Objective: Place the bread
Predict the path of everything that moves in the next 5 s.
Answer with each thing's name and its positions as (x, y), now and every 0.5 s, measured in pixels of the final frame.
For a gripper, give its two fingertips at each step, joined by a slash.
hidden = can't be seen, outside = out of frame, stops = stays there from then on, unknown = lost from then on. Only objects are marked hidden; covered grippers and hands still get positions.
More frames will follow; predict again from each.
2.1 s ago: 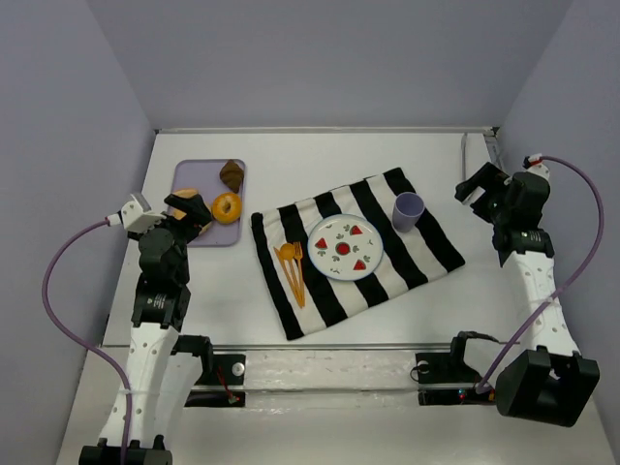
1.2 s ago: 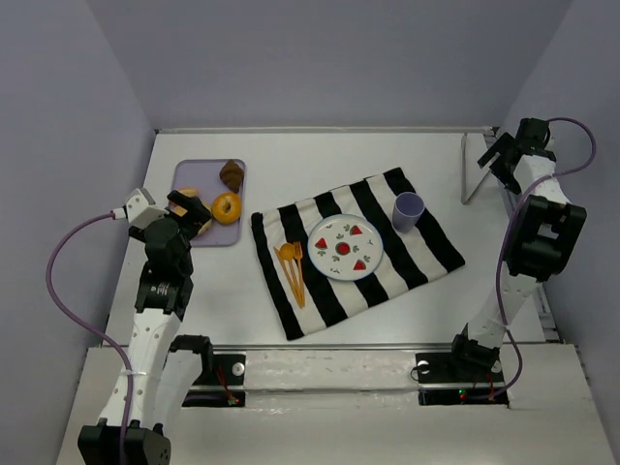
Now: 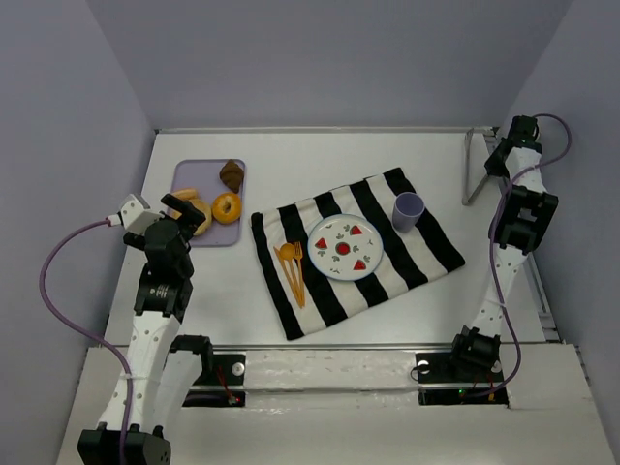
metal tongs: (479, 166) (472, 151) (415, 141) (366, 177) (359, 177) (351, 173) (345, 176) (322, 184) (267, 209) (237, 229) (235, 229)
robot's left gripper: (161, 225)/(186, 201) (191, 200)/(218, 188) (292, 201)/(307, 226) (349, 206)/(356, 237) (364, 202)/(372, 231) (366, 198)/(374, 225) (365, 203)/(370, 211) (340, 204)/(347, 212) (271, 237)/(284, 232) (234, 253)/(250, 245) (232, 256)/(249, 247)
robot's right gripper: (491, 173)/(491, 173) (500, 142)/(500, 143) (398, 147)/(399, 147) (355, 175)/(355, 175) (345, 178)/(345, 178) (342, 168)/(342, 168) (346, 172)/(346, 171) (357, 148)/(374, 143) (377, 166)/(407, 170) (383, 186)/(415, 193) (387, 186)/(419, 193)

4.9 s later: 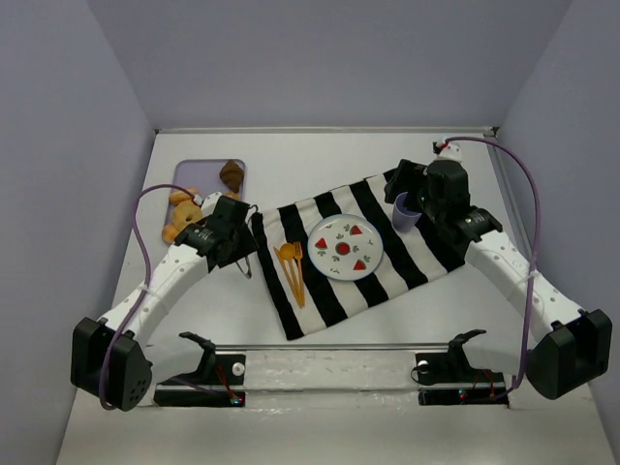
metal tongs: (234, 229) (236, 231) (236, 232) (229, 234) (231, 238) (229, 236) (225, 232) (221, 230) (219, 230) (217, 231) (206, 215)
orange glazed bagel: (227, 207) hidden hidden (227, 207) (227, 207) (225, 204) (222, 202) (222, 201) (222, 201) (223, 201) (209, 173)
pale bagel: (192, 217) (192, 217) (192, 217) (192, 217) (192, 217) (191, 215) (188, 211) stops
robot's left gripper: (233, 256)/(251, 247) (240, 259)/(258, 250) (241, 253)/(257, 243) (234, 258)/(248, 246) (236, 262)/(248, 250) (234, 257)/(244, 246) (232, 252)/(241, 240) (229, 246)/(238, 233) (229, 248)/(236, 237) (228, 247)/(234, 239) (220, 234)/(225, 227)

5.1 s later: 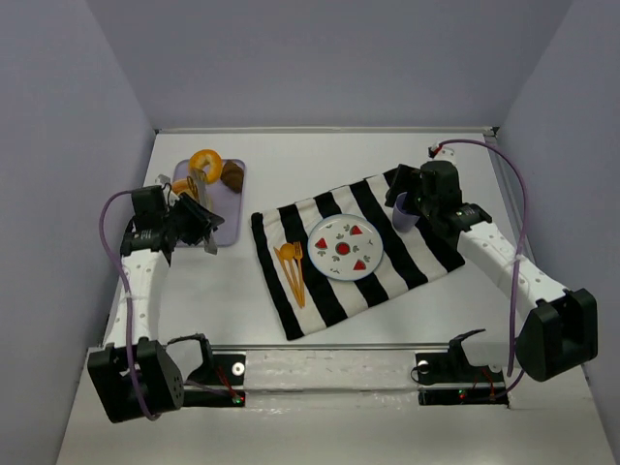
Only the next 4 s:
metal tongs: (203, 210) (270, 217) (311, 252) (311, 260) (294, 245) (249, 246) (223, 282) (233, 289) (232, 289)
orange glazed bagel: (205, 166) (297, 167) (347, 217) (343, 236) stops
robot's left gripper: (216, 226)/(222, 219) (276, 236)/(283, 234) (311, 277)/(319, 277) (306, 281)/(320, 281) (303, 267)/(313, 267) (244, 263)/(252, 260) (232, 305)/(246, 295) (225, 312)/(253, 292) (220, 243)/(248, 221)
robot's right gripper: (388, 193)/(420, 200) (401, 186)/(433, 195) (412, 183)/(445, 194) stops

